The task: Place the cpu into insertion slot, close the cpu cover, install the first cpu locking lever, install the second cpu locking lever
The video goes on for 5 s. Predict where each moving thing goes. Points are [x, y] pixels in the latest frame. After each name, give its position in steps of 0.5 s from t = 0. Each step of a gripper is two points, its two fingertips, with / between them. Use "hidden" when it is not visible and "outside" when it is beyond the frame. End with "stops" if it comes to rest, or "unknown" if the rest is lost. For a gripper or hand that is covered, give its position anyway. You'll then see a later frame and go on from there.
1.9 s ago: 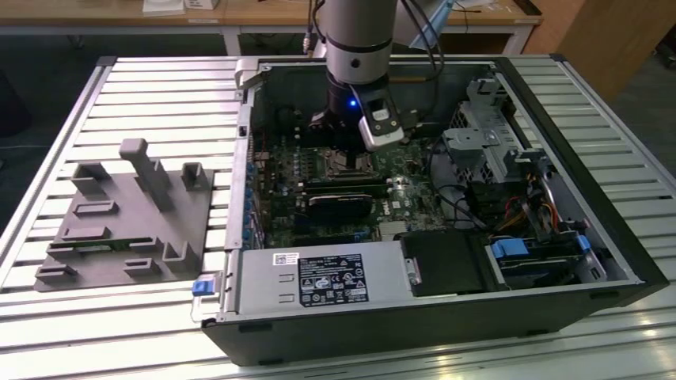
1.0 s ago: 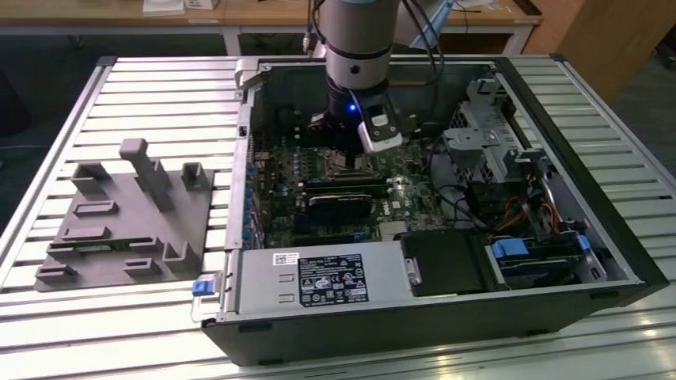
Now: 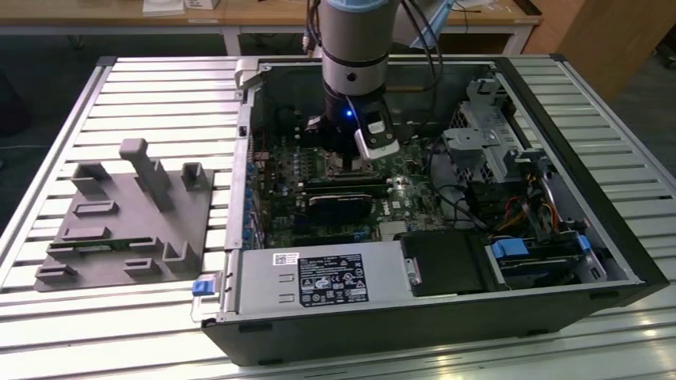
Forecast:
gripper: [348, 171]/[347, 171] [346, 173]/[346, 173] [343, 171]/[342, 171] [342, 175]/[341, 175] [341, 178]/[341, 178] [338, 178]/[338, 178] [336, 179]/[335, 179] [332, 179]/[332, 179] [329, 180]/[329, 180] stops

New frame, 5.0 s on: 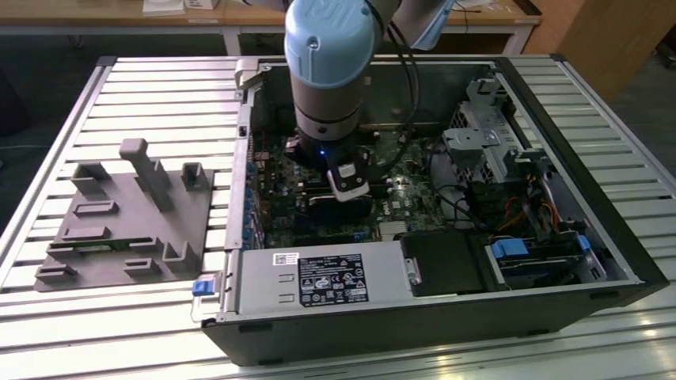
gripper: [327, 181]/[327, 181] [326, 182]/[325, 182] [324, 184]/[324, 184] [324, 183]/[324, 183] [324, 178]/[324, 178] [326, 174]/[325, 174] [330, 174]/[330, 174] [336, 173]/[335, 173] [340, 172]/[339, 172] [344, 171]/[343, 171] [347, 170]/[347, 170]

